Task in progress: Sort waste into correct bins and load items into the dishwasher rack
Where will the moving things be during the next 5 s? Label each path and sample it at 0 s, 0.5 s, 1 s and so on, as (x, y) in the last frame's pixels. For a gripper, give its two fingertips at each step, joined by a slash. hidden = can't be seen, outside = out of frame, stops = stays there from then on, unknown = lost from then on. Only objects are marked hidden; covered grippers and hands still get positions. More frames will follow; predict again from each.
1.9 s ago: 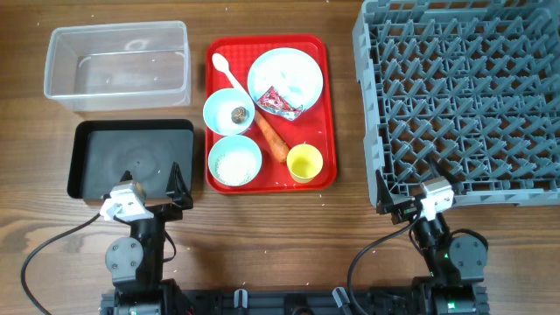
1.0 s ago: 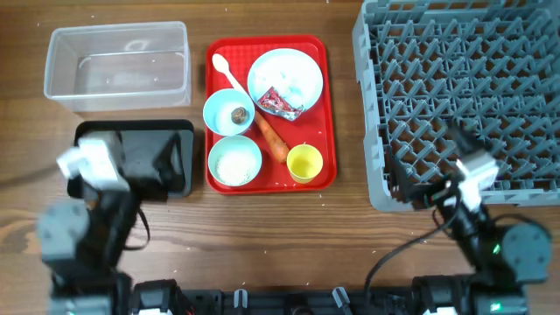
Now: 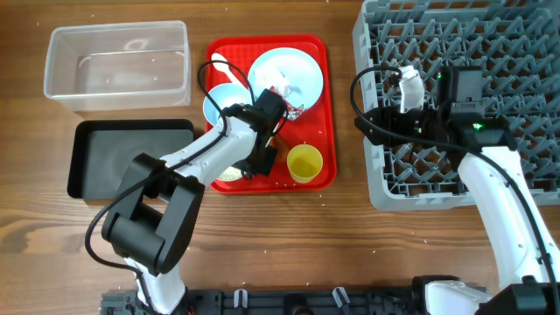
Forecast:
green bowl: (234, 157) (181, 148) (148, 143) (135, 142) (130, 142) (249, 152) (246, 157) (246, 157) (304, 114) (401, 42) (428, 21)
white rice: (233, 166) (176, 157) (145, 164) (137, 174) (136, 173) stops
robot's left gripper: (252, 166)/(252, 166) (224, 135)/(224, 135) (160, 149)/(160, 149) (133, 130)/(133, 130) (126, 127)/(126, 127) (267, 155)/(275, 157) (170, 115)/(208, 104) (153, 127)/(188, 112) (152, 128)/(189, 113) (150, 124)/(191, 107) (149, 122)/(190, 105)
robot's right gripper: (357, 121)/(377, 117) (357, 122)/(377, 118) (357, 122)/(378, 118) (357, 125)/(377, 121) (357, 126)/(377, 122) (358, 124)/(379, 121) (289, 99)/(314, 86) (260, 145)/(273, 132) (261, 145)/(261, 144) outside (445, 17)/(446, 17)

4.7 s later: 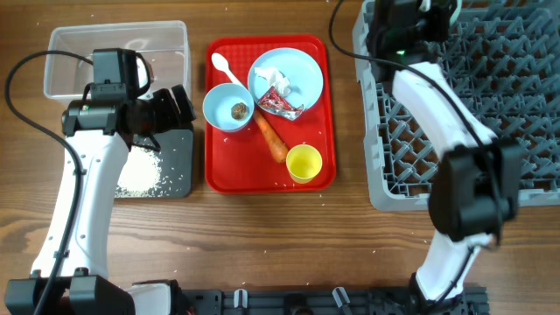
green bowl: (440, 13) (420, 26) (401, 39) (385, 48) stops
blue bowl: (228, 108) (228, 108) (228, 108) (228, 108) (229, 105) (230, 100) (227, 94) (186, 118) (145, 141) (157, 129) (205, 127)
brown food scrap: (239, 111) (239, 111) (239, 111) (239, 111) (239, 111) hidden hidden hidden hidden (140, 160) (142, 158)
robot's left gripper: (150, 123)/(191, 106) (149, 119)/(190, 102) (149, 118)/(190, 101) (148, 118)/(189, 101) (216, 123)/(248, 129) (231, 105)/(258, 119) (243, 112)/(243, 112) (178, 127)/(178, 127) (151, 135)/(151, 135) (141, 130)/(141, 130) (246, 123)/(246, 123)
robot's right gripper: (454, 3)/(454, 3) (430, 22)/(430, 22) (390, 51)/(418, 33) (332, 39)/(369, 18) (335, 54)/(358, 52) (346, 58)/(368, 59) (346, 63)/(368, 63) (346, 67)/(369, 67) (347, 78)/(369, 79) stops

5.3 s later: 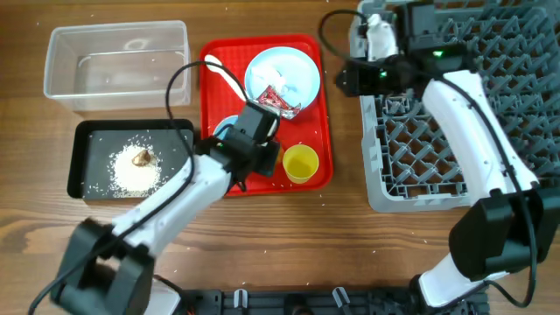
blue bowl: (236, 140) (235, 142) (238, 132) (273, 87) (379, 79) (414, 82) (398, 108) (391, 120) stops
carrot: (267, 137) (266, 138) (267, 138) (270, 136) (270, 136) (270, 136) (270, 136) (270, 136) (270, 139) (183, 156) (132, 181)
robot's left gripper: (264, 148)/(264, 148) (123, 114)/(173, 99) (108, 130)/(155, 110) (109, 129)/(155, 110) (115, 126)/(160, 108) (117, 122)/(161, 104) (118, 122)/(162, 103) (244, 143)/(277, 136) (264, 136)/(277, 131) (209, 132)/(217, 128) (122, 181)/(128, 175)
robot's right gripper: (336, 81)/(356, 79) (247, 106)/(269, 94) (251, 134)/(256, 130) (353, 30)/(353, 30) (463, 73)/(463, 73) (442, 76)/(442, 76) (369, 108)/(405, 86) (377, 56)/(432, 47) (373, 65)/(427, 56) (368, 67)/(420, 57) (363, 67)/(414, 57)

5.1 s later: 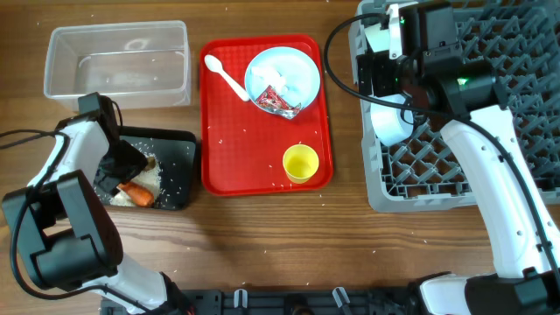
yellow cup: (300, 164) (300, 164) (300, 164) (257, 104) (252, 92) (253, 88) (259, 89) (265, 90) (297, 77) (372, 76) (443, 149)
robot's left gripper: (120, 191)/(137, 175) (211, 110)/(243, 106) (279, 141)/(300, 147) (253, 112)/(253, 112) (253, 87)/(253, 87) (268, 94)/(268, 94) (269, 93)/(269, 93) (270, 90)/(270, 90) (267, 88)/(268, 88) (238, 88)/(245, 87) (221, 96)/(229, 95)
robot's right gripper: (363, 67)/(414, 57) (356, 75)/(405, 64) (356, 80)/(405, 69) (322, 72)/(363, 60) (265, 109)/(265, 87) (265, 102)/(266, 84) (262, 100)/(264, 85) (264, 108)/(267, 87) (279, 99)/(280, 84) (364, 72)/(378, 72) (448, 159)/(479, 172)

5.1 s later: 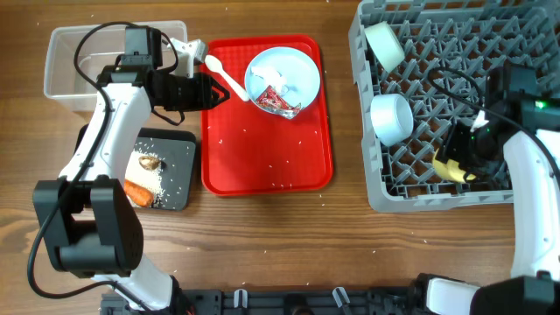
yellow cup: (453, 166) (423, 175) stops
red foil wrapper: (277, 103) (277, 103) (277, 105) (274, 117) (266, 129) (266, 130) (265, 132) (265, 134) (221, 112) (165, 83) (157, 79)
crumpled white tissue: (270, 79) (270, 79) (270, 79) hidden (280, 79) hidden hidden (122, 86) hidden hidden (122, 86)
robot's left gripper: (220, 96)/(228, 95) (220, 97)/(228, 96) (234, 79)/(252, 80) (280, 90)/(281, 91) (275, 51)/(299, 60) (260, 55)/(260, 55) (126, 58)/(167, 48) (249, 114)/(281, 128) (261, 135)/(261, 135) (129, 55)/(161, 49) (123, 64)/(167, 52)
robot's right gripper: (442, 158)/(472, 171) (412, 142)/(454, 158) (293, 77)/(330, 77) (413, 51)/(465, 61) (410, 57)/(462, 67) (410, 59)/(461, 68) (410, 58)/(462, 67) (409, 61)/(461, 70) (409, 64)/(461, 71) (409, 63)/(461, 70) (298, 85)/(336, 84)

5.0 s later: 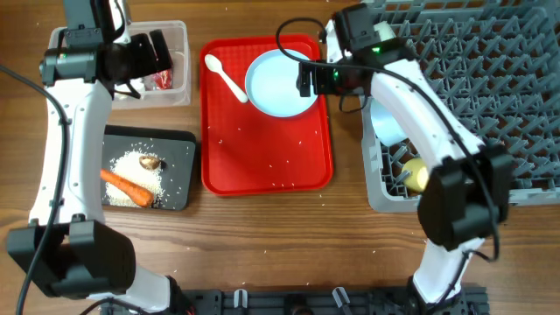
light blue plate: (282, 83) (279, 80) (274, 99) (436, 71) (497, 63) (513, 65) (510, 65) (490, 67) (477, 57) (474, 43) (464, 49)
white plastic spoon: (226, 77) (226, 77) (211, 81) stops
robot's left gripper: (123, 64)/(167, 52) (125, 72)/(169, 59) (126, 74)/(170, 61) (126, 74)/(170, 61) (126, 74)/(170, 62) (125, 67)/(169, 55) (127, 73)/(171, 61) stops
robot's right gripper: (298, 85)/(336, 84) (297, 105)/(313, 106) (312, 92)/(312, 92) (504, 11)/(505, 11) (519, 13)/(520, 13) (489, 59)/(529, 69) (505, 87)/(519, 101) (506, 94)/(507, 95) outside (525, 23)/(525, 23) (481, 35)/(520, 31)

